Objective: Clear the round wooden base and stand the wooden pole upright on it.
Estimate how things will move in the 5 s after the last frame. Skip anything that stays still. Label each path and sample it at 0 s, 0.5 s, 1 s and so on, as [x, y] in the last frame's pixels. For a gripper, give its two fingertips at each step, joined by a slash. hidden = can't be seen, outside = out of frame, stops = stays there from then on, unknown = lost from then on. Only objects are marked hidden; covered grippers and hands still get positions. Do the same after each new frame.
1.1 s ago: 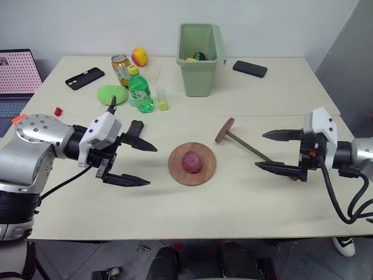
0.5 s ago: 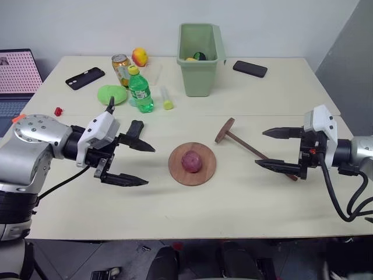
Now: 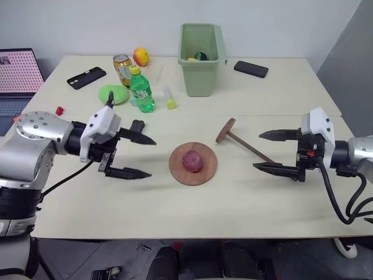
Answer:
dark red round fruit: [192, 162] [192, 162] [192, 159] [136, 139] [93, 126] [90, 128] [89, 130] hidden hidden hidden hidden
wooden pole with round top: [245, 144] [245, 144] [245, 144] [245, 144] [245, 144] [245, 144] [245, 144] [244, 144] [231, 129] [211, 106] [191, 82]
left gripper: [156, 144]/[152, 176] [198, 143]/[192, 170] [198, 149]/[198, 170] [140, 133]/[148, 146] [97, 122]/[109, 128] [97, 123]/[106, 128] [79, 105]/[100, 116] [126, 121]/[134, 145] [163, 141]/[158, 171] [160, 142]/[155, 172] [156, 143]/[153, 173]
right gripper: [259, 136]/[252, 164] [254, 136]/[251, 170] [249, 132]/[246, 169] [244, 127]/[240, 162] [240, 126]/[236, 161] [240, 124]/[236, 159] [245, 122]/[239, 155] [250, 127]/[242, 157] [238, 127]/[230, 150] [215, 120]/[208, 135] [192, 113]/[187, 120]

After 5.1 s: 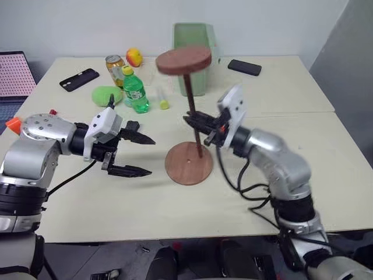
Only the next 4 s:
wooden pole with round top: [187, 78] [178, 94] [178, 102] [182, 102] [183, 103] [183, 108] stops
left gripper: [156, 143]/[152, 173] [156, 147]/[151, 177] [157, 151]/[151, 181] [158, 154]/[151, 185] [158, 155]/[151, 185] [157, 155]/[151, 186] [158, 155]/[152, 186] [162, 153]/[158, 183] [166, 152]/[164, 180]
right gripper: [187, 112]/[182, 117] [177, 121]/[173, 126] [177, 125]/[173, 130] [180, 126]/[176, 130] [181, 126]/[177, 130] [180, 130]/[176, 135] [185, 136]/[178, 143] [199, 143]/[188, 159] [214, 143]/[202, 167]

